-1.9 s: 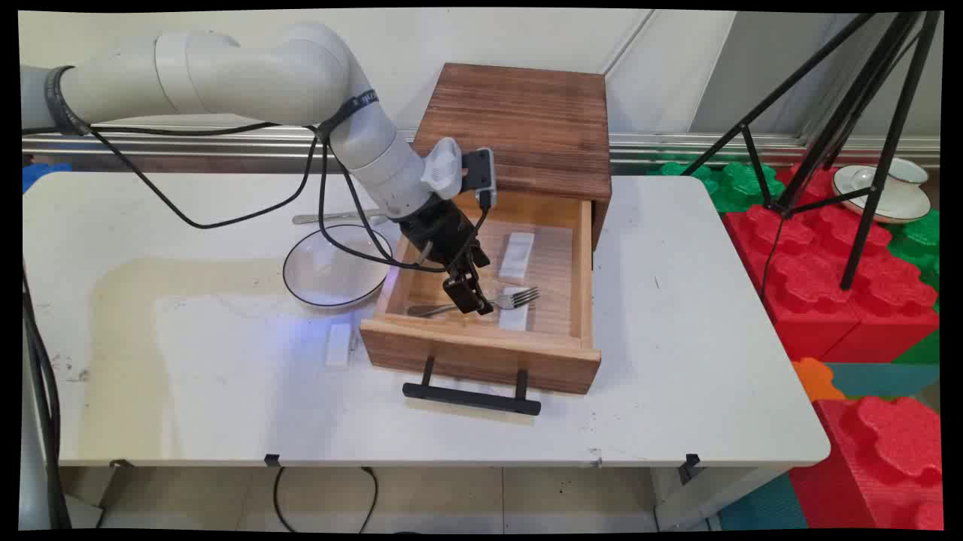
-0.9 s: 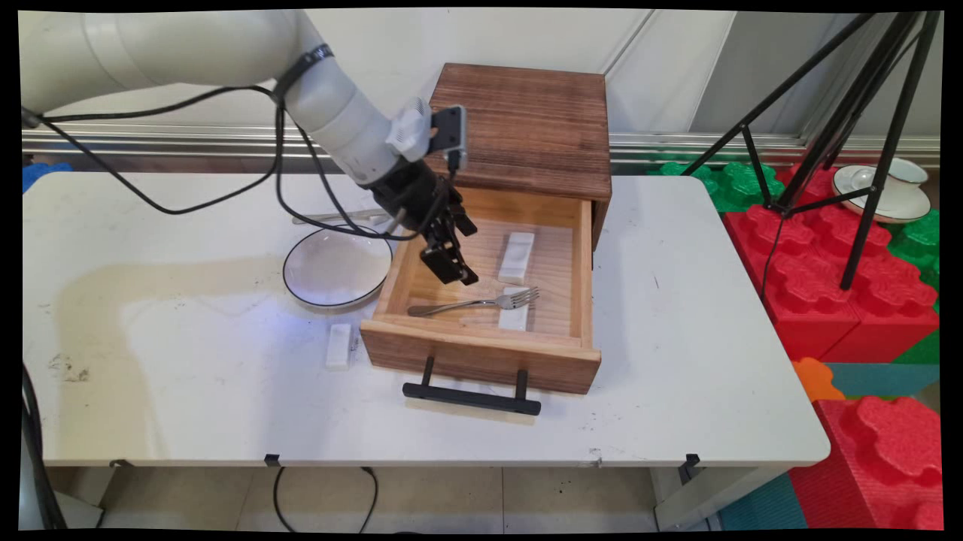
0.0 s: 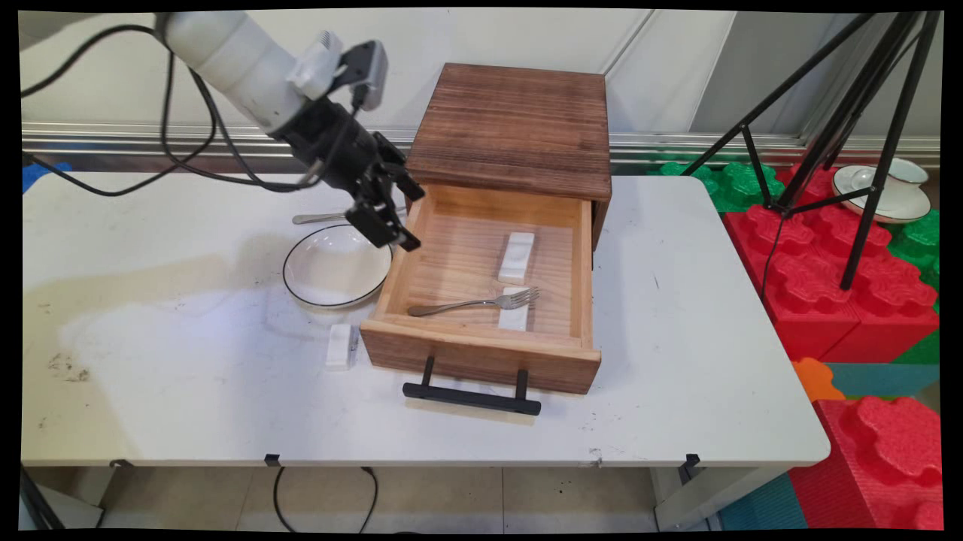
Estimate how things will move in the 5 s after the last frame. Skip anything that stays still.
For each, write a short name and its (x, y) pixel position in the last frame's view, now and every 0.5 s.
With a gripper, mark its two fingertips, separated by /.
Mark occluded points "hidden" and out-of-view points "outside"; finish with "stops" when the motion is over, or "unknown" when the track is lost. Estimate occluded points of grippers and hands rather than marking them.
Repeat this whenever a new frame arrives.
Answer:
black robot gripper: (415, 246)/(421, 194) (369, 225)/(378, 174) (339, 212)/(348, 162) (326, 202)/(333, 154) (316, 195)/(320, 149) (310, 202)/(316, 159) (319, 214)/(325, 174) (331, 215)/(334, 186) (343, 216)/(344, 198) (350, 216)/(351, 206) (342, 212)/(345, 202)

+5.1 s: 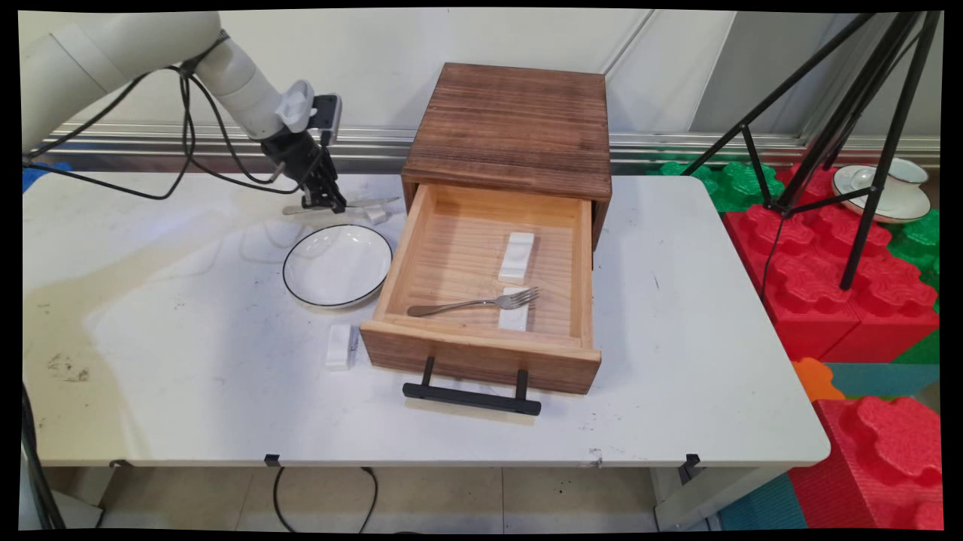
silver table knife: (342, 204) (322, 200) (307, 194) (308, 184) (325, 168) (363, 169) (401, 171) (440, 177) (482, 194) (503, 215) (504, 230)
black robot gripper: (340, 210)/(343, 201) (320, 206)/(323, 197) (305, 200)/(310, 191) (307, 190)/(311, 181) (323, 177)/(328, 165) (360, 178)/(364, 166) (396, 180)/(400, 168) (434, 186)/(438, 174) (476, 204)/(480, 192) (499, 224)/(502, 212) (501, 238)/(504, 227)

